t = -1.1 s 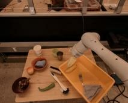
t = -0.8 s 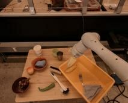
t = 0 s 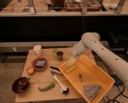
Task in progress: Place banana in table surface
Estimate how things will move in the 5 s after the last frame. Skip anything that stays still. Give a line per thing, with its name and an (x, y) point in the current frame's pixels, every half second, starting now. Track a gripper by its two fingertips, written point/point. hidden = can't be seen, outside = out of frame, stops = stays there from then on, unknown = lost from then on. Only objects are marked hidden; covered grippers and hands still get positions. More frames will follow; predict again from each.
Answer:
robot's right gripper: (68, 54)/(68, 66) (68, 54)/(68, 66) (68, 54)/(68, 67) (69, 54)/(68, 67) (73, 60)/(70, 72) (77, 65)/(74, 76) (75, 65)/(72, 76) (73, 66)/(70, 76) (72, 68)/(70, 75) (72, 70)/(71, 72) (72, 71)/(72, 72)

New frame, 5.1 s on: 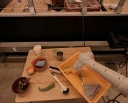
yellow banana: (70, 70) (69, 69) (69, 67) (69, 62) (66, 62) (54, 63) (49, 68) (45, 73) (43, 75) (41, 76) (39, 77)
robot's right gripper: (72, 71)/(72, 72) (72, 71)/(72, 72) (73, 68)/(73, 69) (73, 64)/(73, 65) (72, 63)/(71, 64) (60, 63)/(59, 65) (52, 66)/(52, 68) (51, 73)/(51, 74) (49, 74)/(49, 76) (48, 72)/(46, 80) (47, 70)/(43, 84)

